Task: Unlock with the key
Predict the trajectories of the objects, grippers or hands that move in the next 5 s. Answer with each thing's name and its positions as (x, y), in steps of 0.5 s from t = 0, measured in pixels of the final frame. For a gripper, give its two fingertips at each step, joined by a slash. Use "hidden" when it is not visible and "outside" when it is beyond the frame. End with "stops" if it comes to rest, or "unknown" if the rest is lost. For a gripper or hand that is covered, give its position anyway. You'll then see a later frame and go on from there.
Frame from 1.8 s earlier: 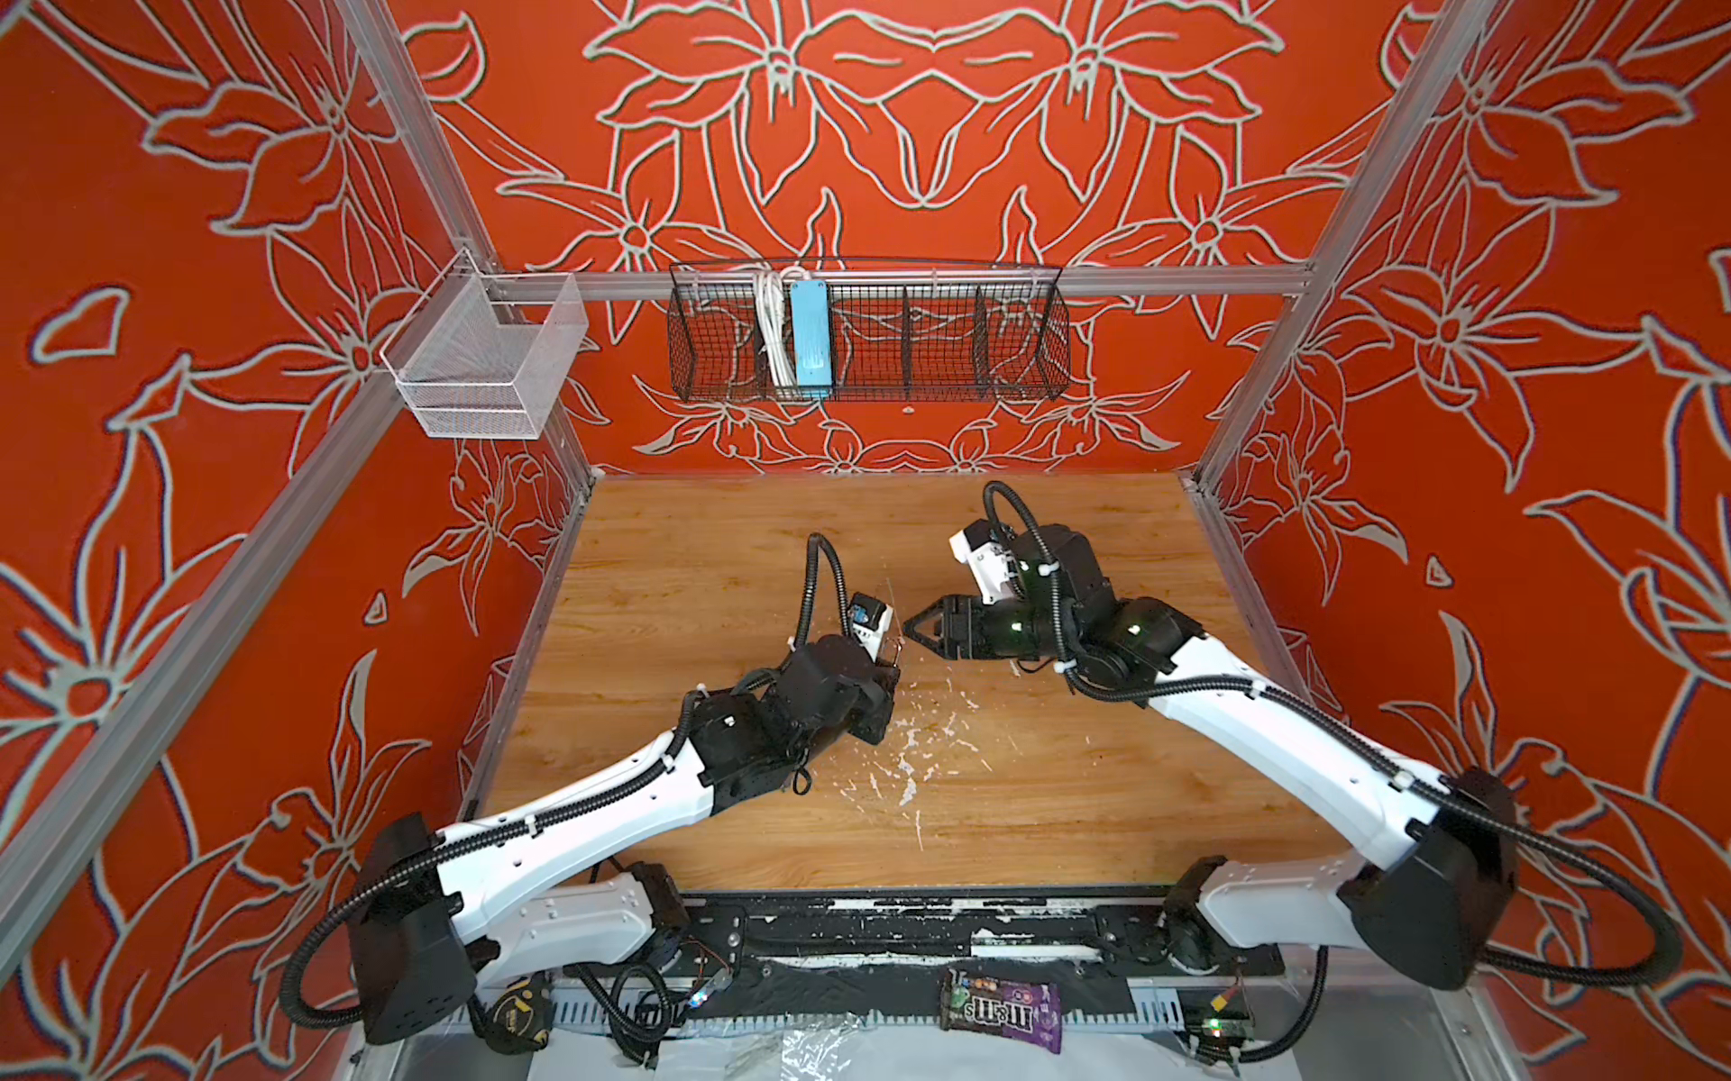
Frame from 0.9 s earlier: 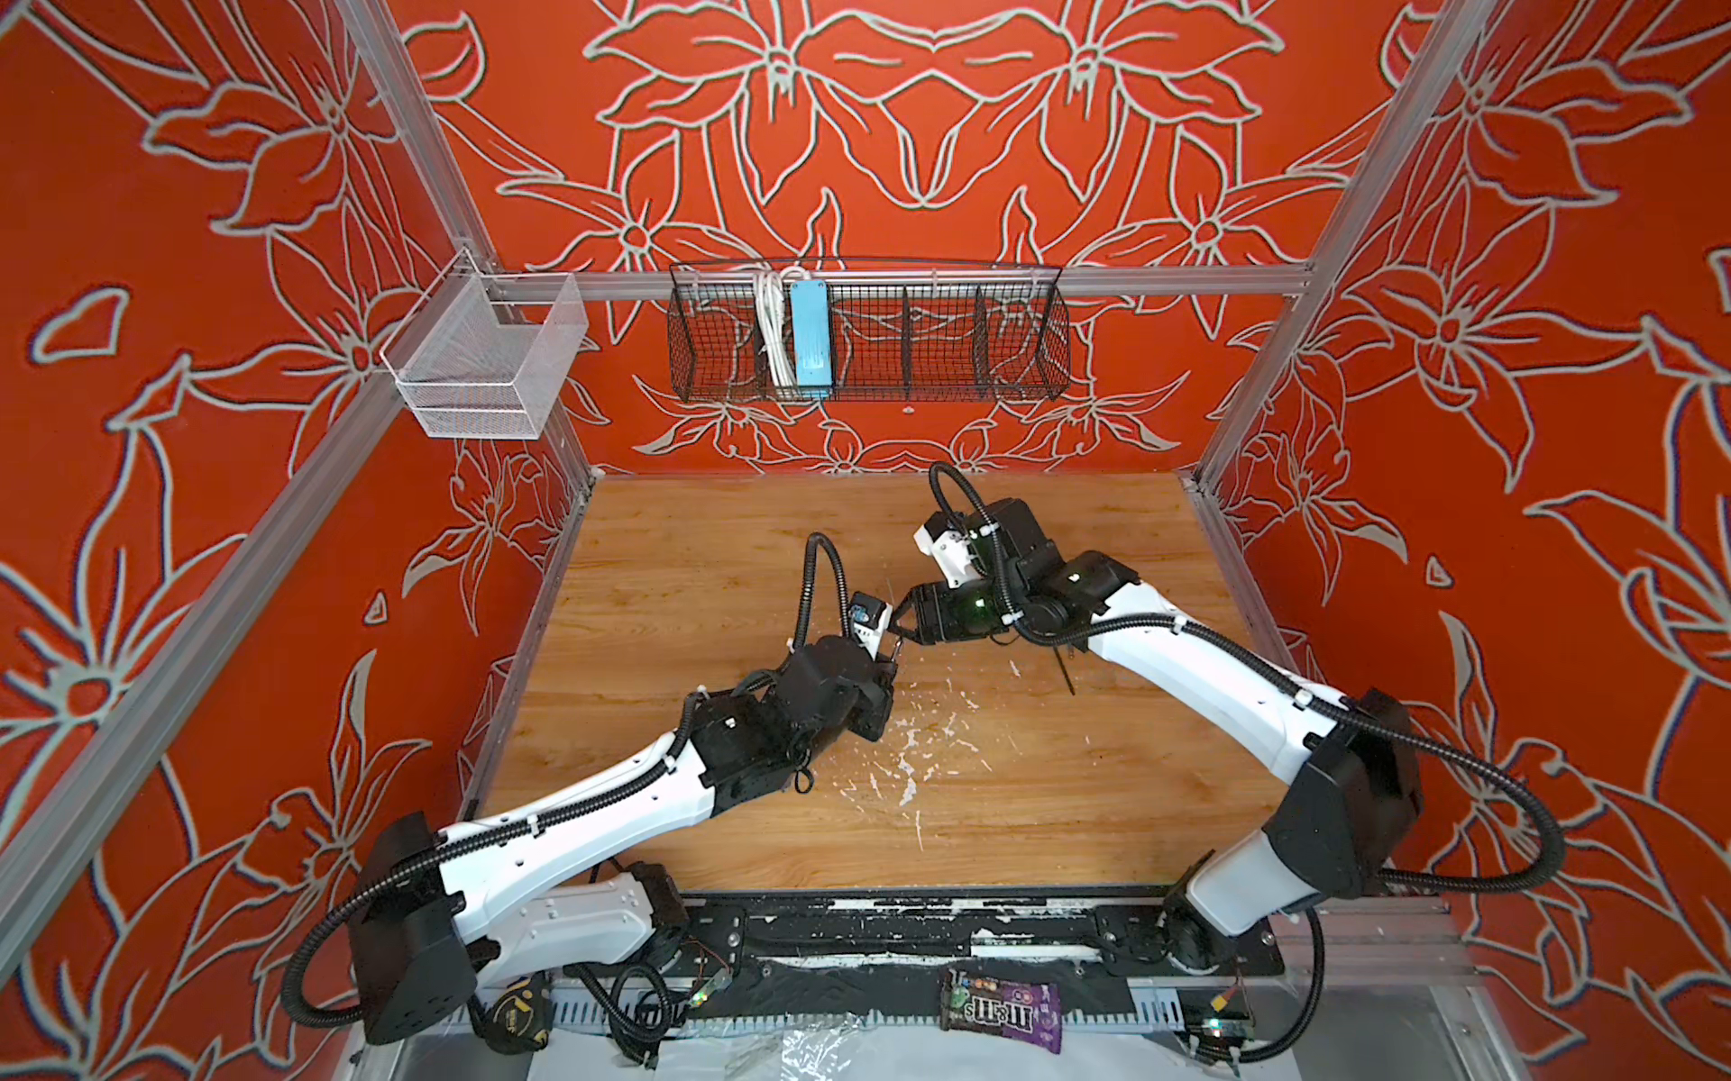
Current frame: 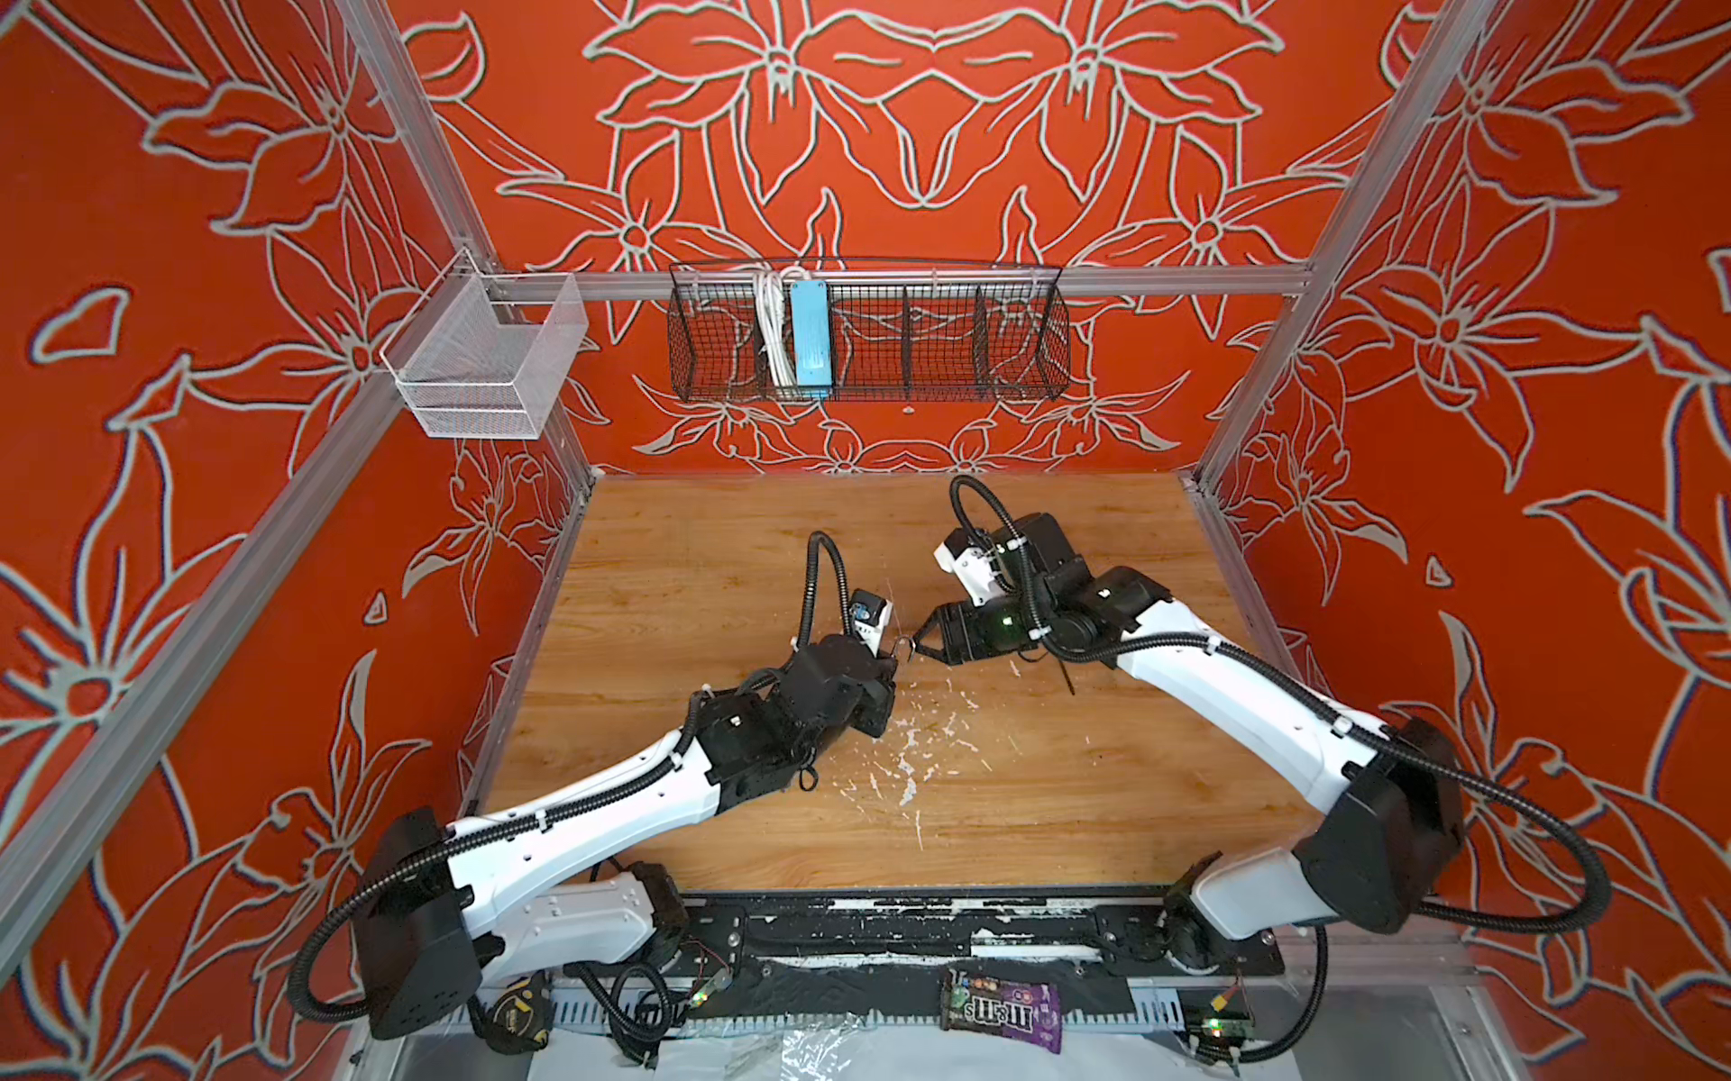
robot's left gripper: (873, 655)/(893, 663) (848, 634)/(869, 637) (809, 640)/(829, 637) (823, 634)/(840, 632) (822, 643)/(839, 641) (819, 646)/(846, 641) (801, 642)/(852, 627) (767, 663)/(830, 640) (728, 714)/(790, 683) (686, 746)/(745, 704) (662, 763)/(721, 715)
robot's right gripper: (913, 644)/(943, 639) (965, 698)/(996, 692) (990, 736)/(1021, 732) (994, 738)/(1025, 738) (980, 719)/(1011, 720) (974, 717)/(1006, 717) (965, 712)/(997, 711) (925, 730)/(959, 724) (849, 761)/(886, 749) (793, 778)/(827, 760) (776, 789)/(800, 771)

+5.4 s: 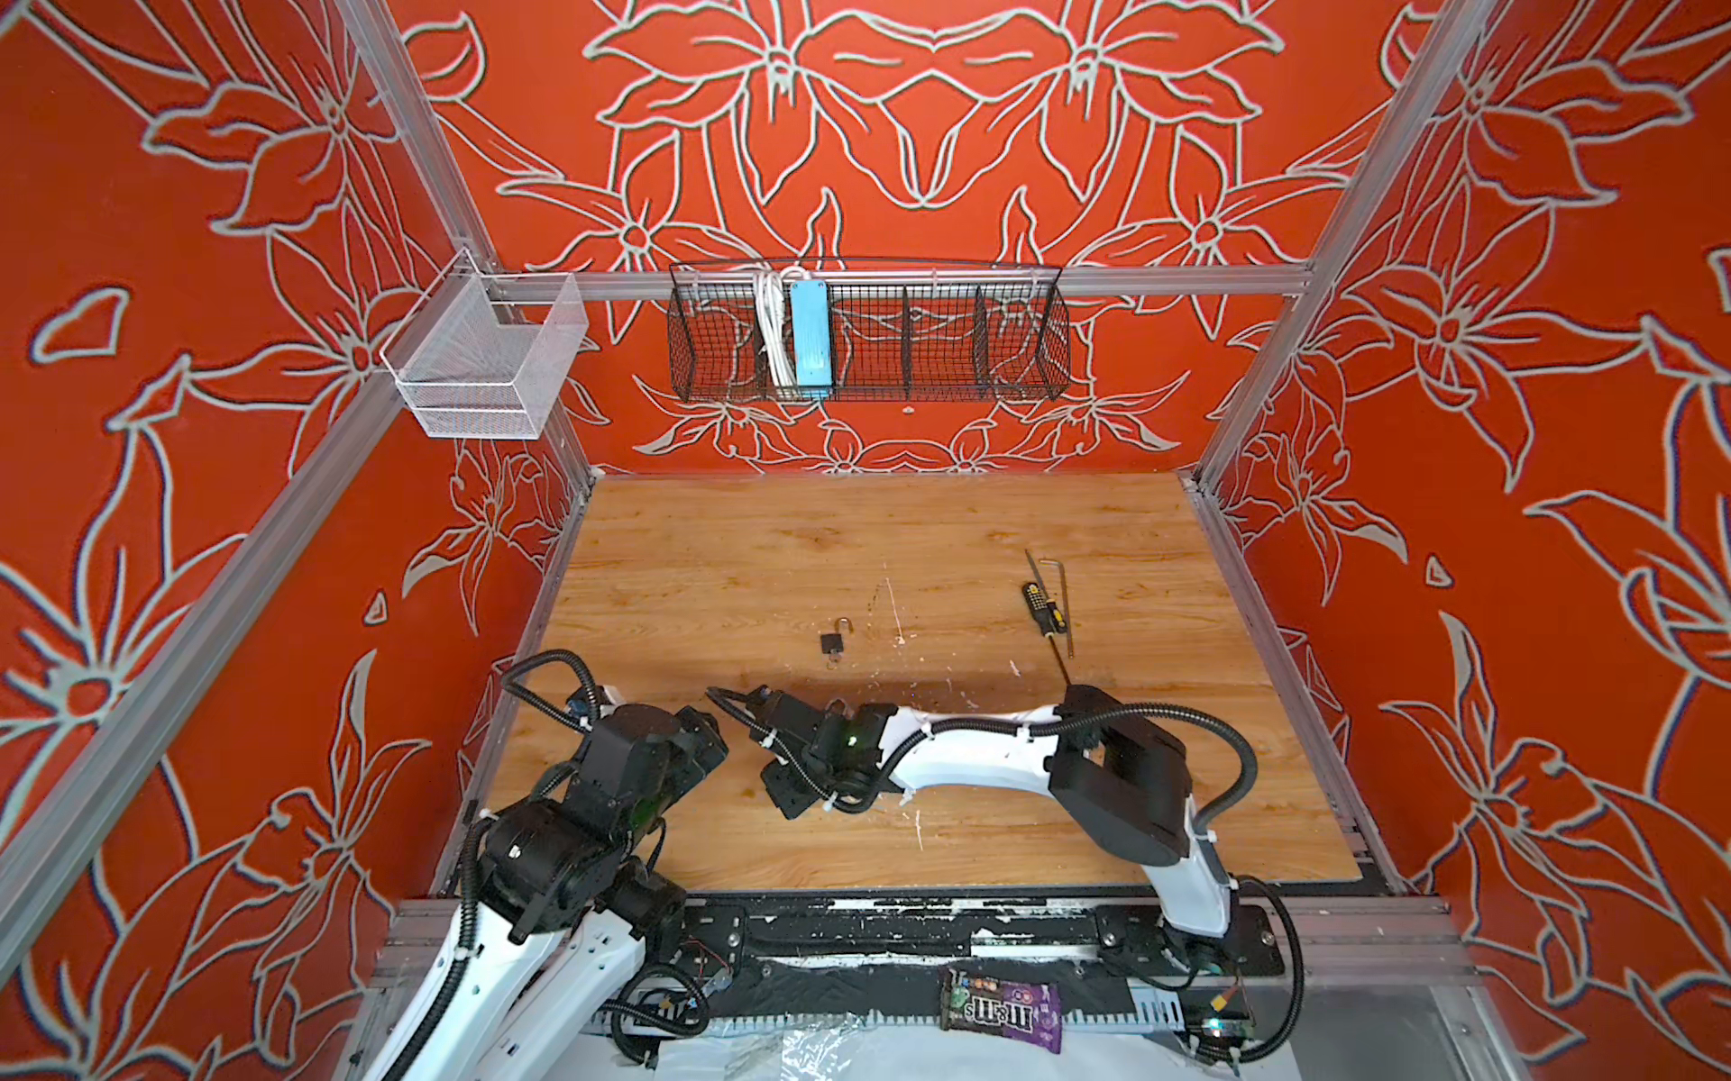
robot's left gripper: (654, 770)/(712, 721) (653, 771)/(710, 720) (653, 771)/(709, 720) (656, 772)/(712, 721) (671, 765)/(723, 715) (691, 755)/(739, 705) (729, 734)/(765, 681) (784, 702)/(808, 646) (836, 681)/(848, 621) (858, 673)/(863, 610) (855, 658)/(854, 604)
robot's right gripper: (771, 789)/(786, 777) (777, 786)/(785, 780) (777, 782)/(782, 778) (779, 778)/(780, 777) (796, 776)/(797, 776) (816, 747)/(816, 746) (842, 708)/(843, 707) (855, 688)/(856, 688) (843, 672)/(844, 672) (834, 651)/(834, 651) (841, 670)/(842, 670)

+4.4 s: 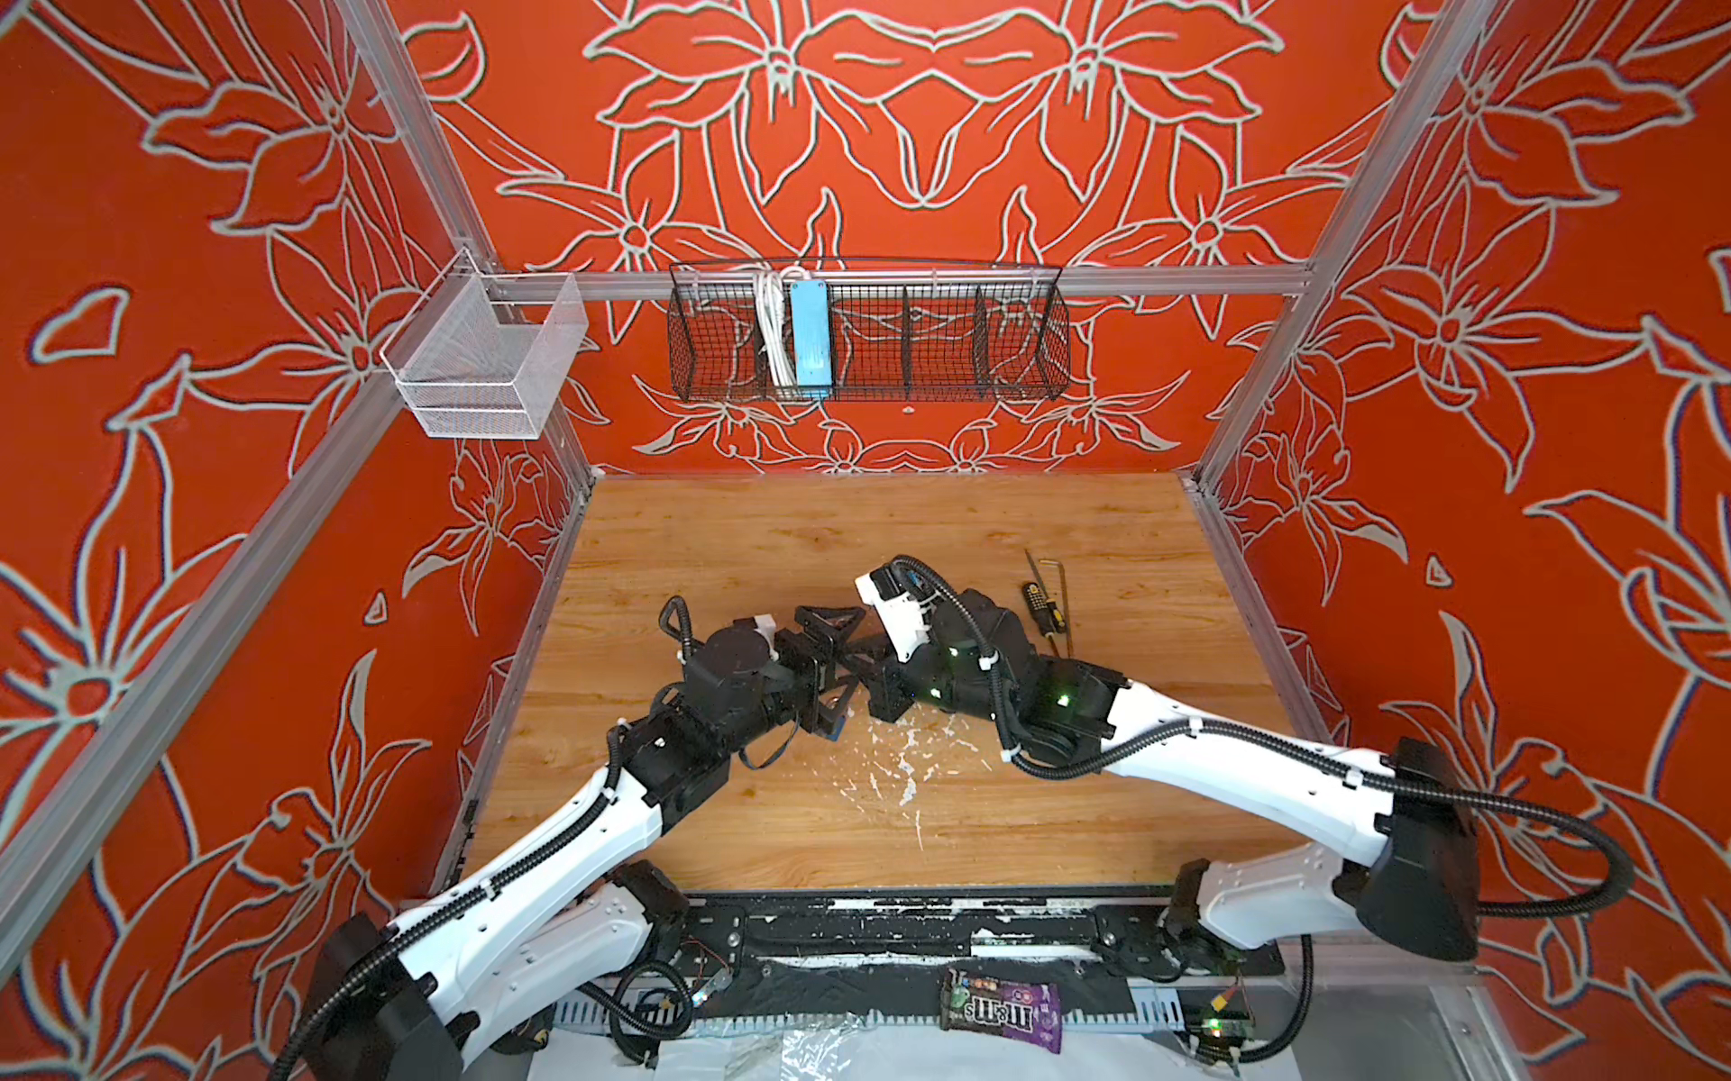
robot's left gripper: (858, 677)/(864, 615) (855, 661)/(855, 603) (851, 651)/(850, 613) (843, 645)/(843, 632) (840, 642)/(840, 641) (831, 644)/(831, 643) (830, 632)/(831, 632) (836, 622)/(836, 622) (854, 611)/(854, 611) (875, 603)/(876, 603) (887, 604)/(887, 604)
robot's right gripper: (835, 653)/(836, 652) (838, 668)/(838, 667) (852, 668)/(853, 667) (859, 665)/(859, 664) (858, 659)/(858, 658) (859, 663)/(877, 650) (883, 670)/(911, 657) (889, 681)/(915, 673) (886, 657)/(904, 656) (878, 643)/(886, 643) (877, 651)/(881, 650)

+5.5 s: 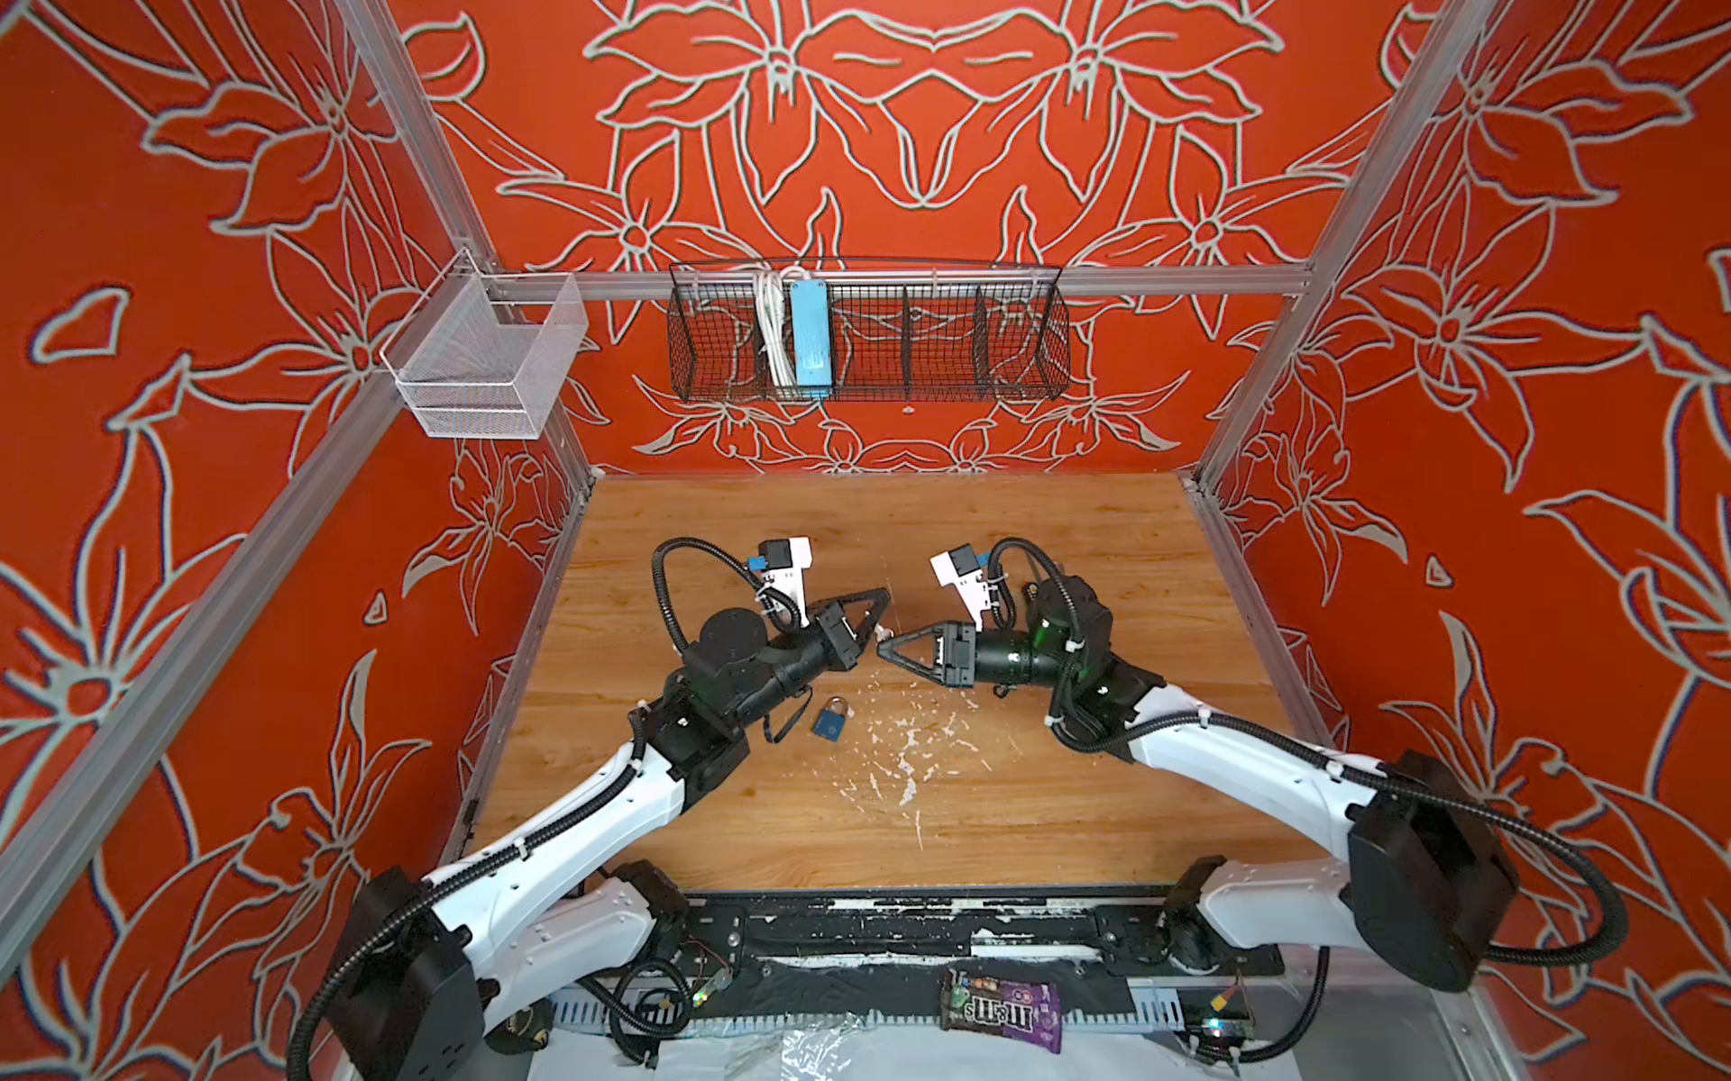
small silver key: (876, 638) (876, 638) (893, 636) (925, 658) (942, 694) (949, 713) stops
robot's left gripper: (889, 597)/(889, 597) (890, 595)/(891, 595) (881, 597)/(901, 593) (827, 644)/(876, 627) (801, 706)/(863, 688) (803, 720)/(869, 710) (816, 710)/(876, 704) (822, 725)/(875, 719) (823, 737)/(868, 728) stops
robot's right gripper: (879, 649)/(880, 649) (881, 647)/(881, 647) (893, 642)/(893, 642) (932, 663)/(932, 663) (951, 708)/(952, 708) (957, 722)/(958, 722) stops

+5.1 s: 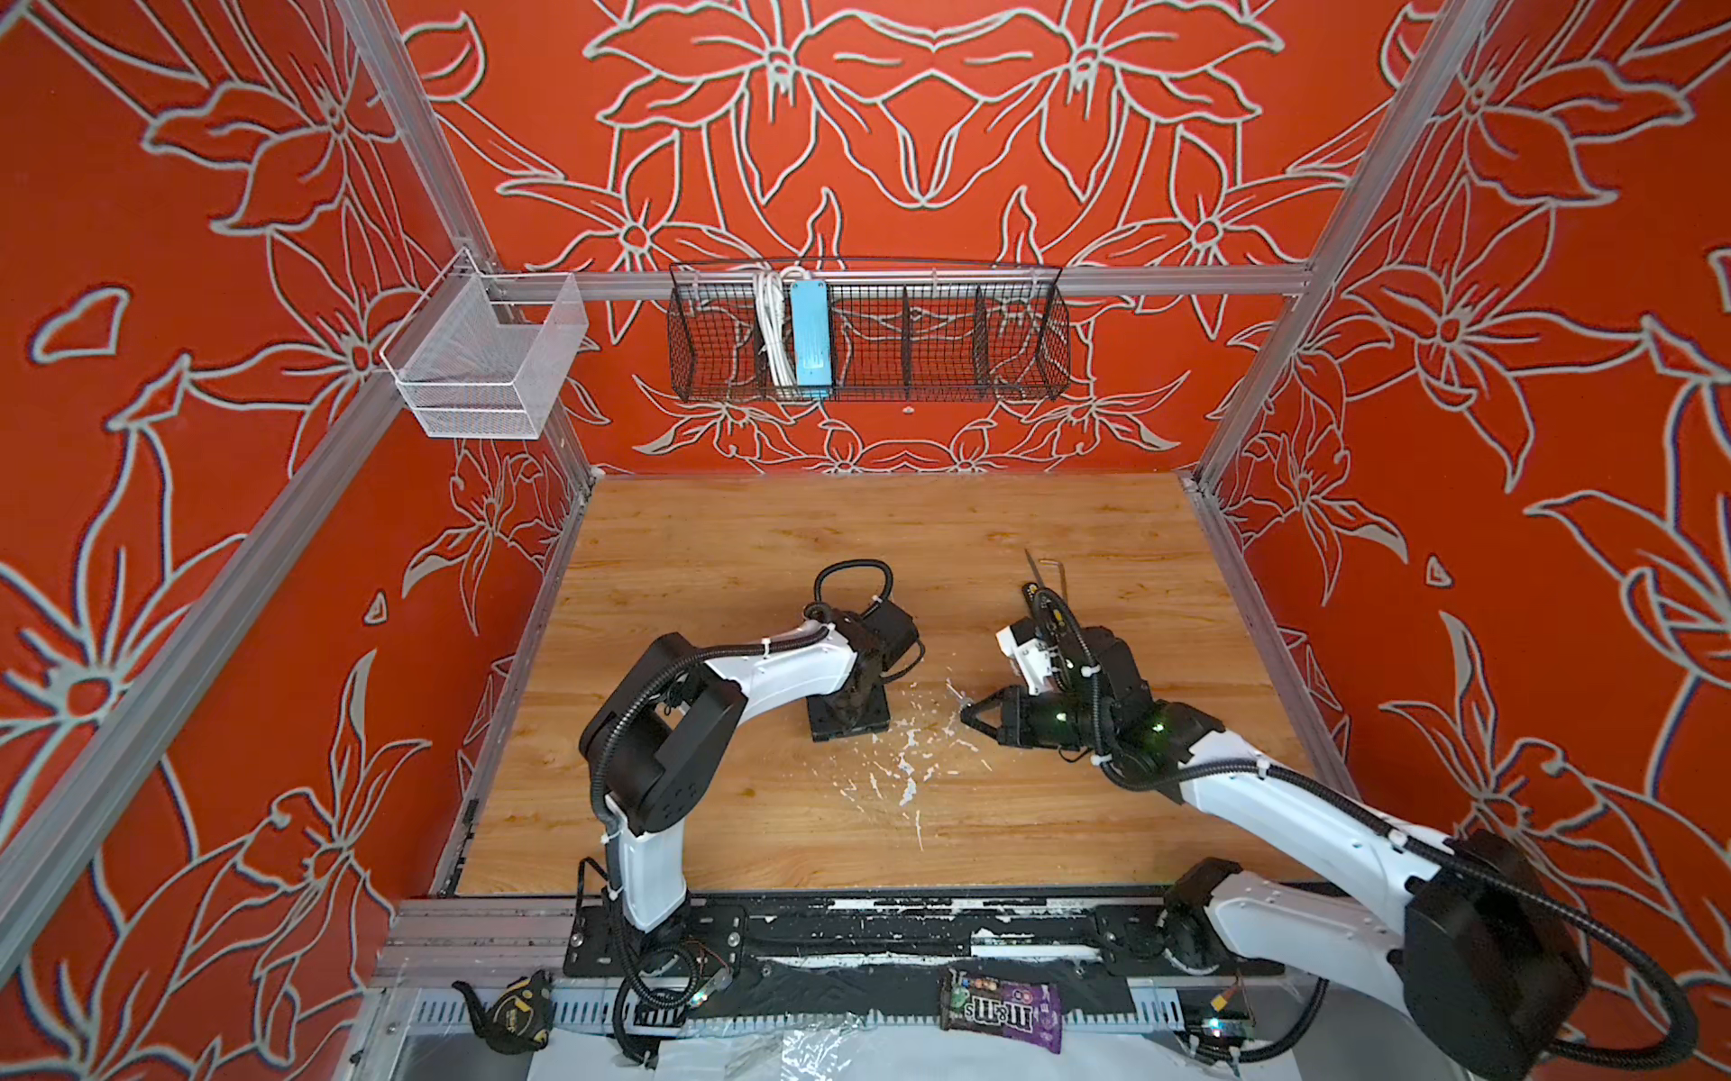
small silver key: (955, 711) (955, 711) (955, 711) (952, 711) (962, 715) (958, 721) (927, 715) (908, 708) (901, 704) stops
robot's left gripper: (828, 734)/(865, 728) (829, 728)/(857, 723) (826, 726)/(855, 719) (827, 726)/(850, 720) (833, 720)/(856, 710) (863, 690)/(885, 676) (875, 678)/(896, 662) stops
robot's right gripper: (963, 716)/(964, 716) (962, 716)/(963, 716) (961, 716)/(962, 716) (959, 715)/(960, 715) (968, 722)/(969, 723) (965, 728)/(966, 728) (931, 726)/(932, 726) (911, 720)/(912, 720) (904, 713)/(904, 713) stops

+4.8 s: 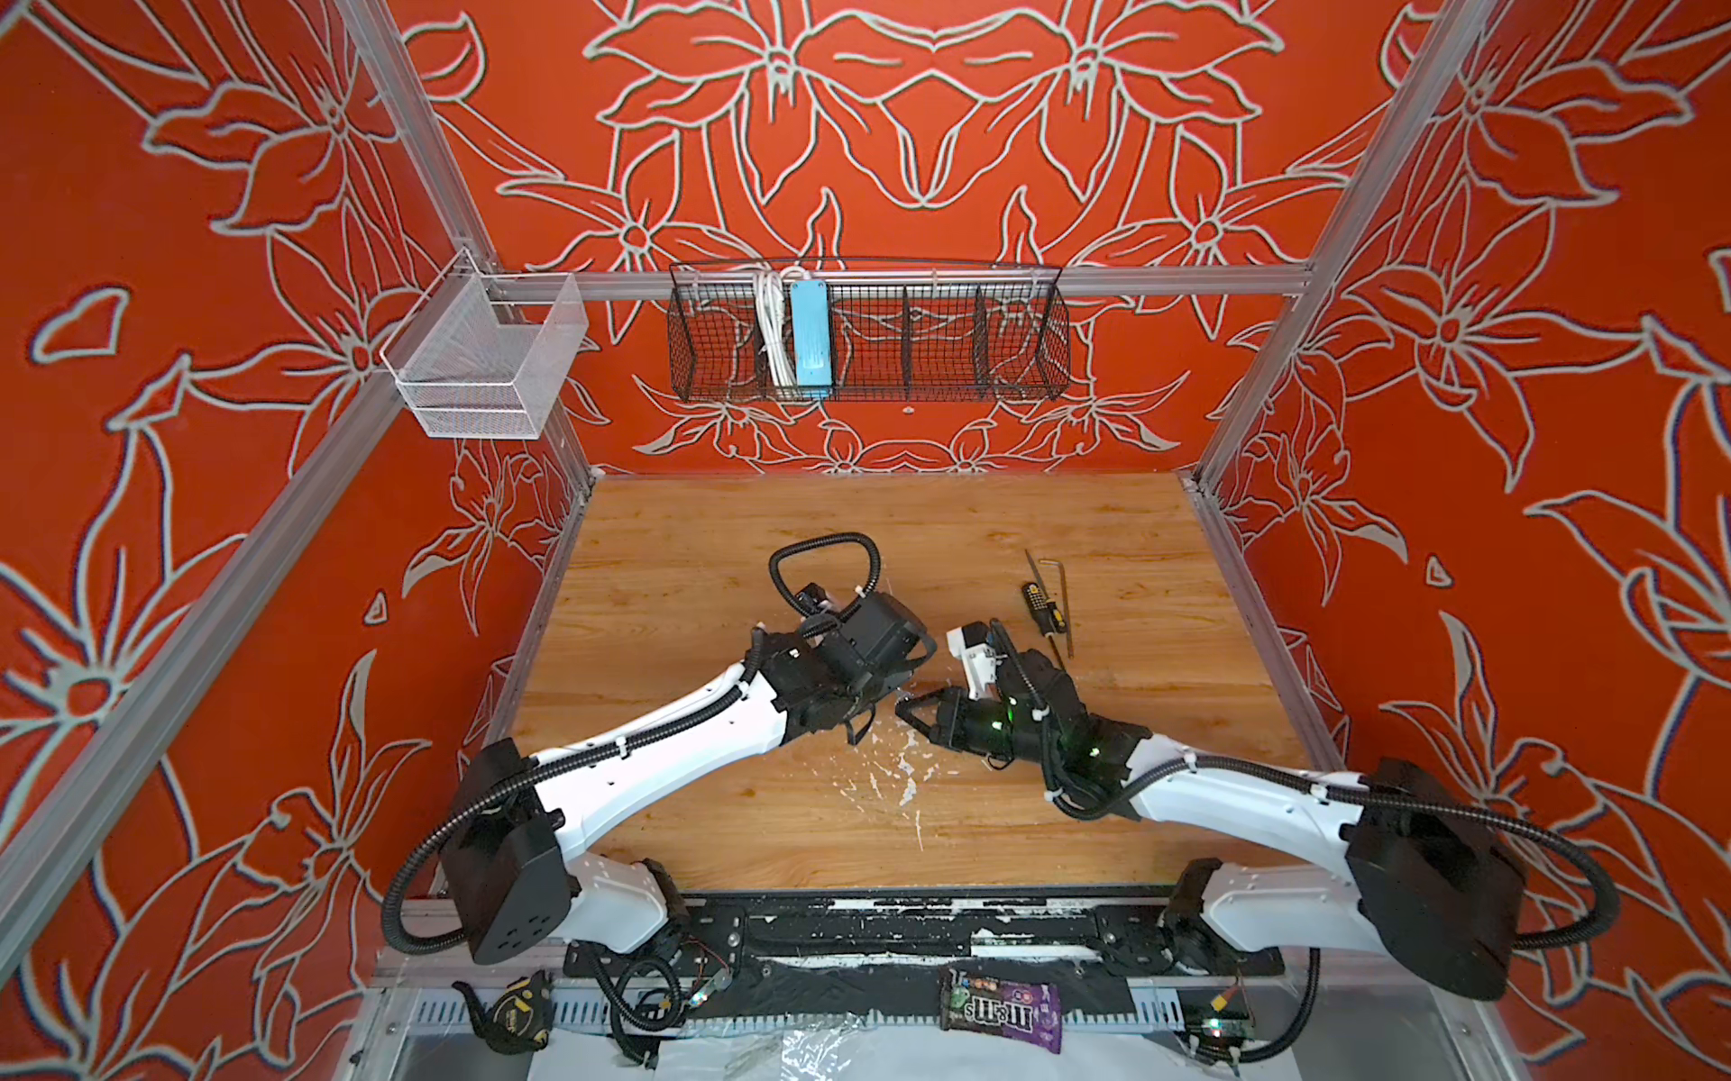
robot's left gripper: (870, 672)/(891, 657) (870, 673)/(891, 658) (868, 675)/(889, 660) (877, 676)/(898, 661) (880, 673)/(901, 658) (884, 665)/(905, 650) (886, 668)/(907, 653) (889, 664)/(910, 649) (894, 663)/(914, 648) (893, 660)/(913, 645) (891, 642)/(908, 626)
robot's right gripper: (898, 709)/(898, 709) (894, 707)/(894, 708) (894, 703)/(895, 703) (890, 699)/(891, 699) (892, 692)/(893, 692) (896, 685)/(905, 685) (918, 677)/(931, 678) (911, 677)/(918, 678) (913, 678)/(917, 678) (907, 674)/(908, 674) (900, 656)/(901, 656)

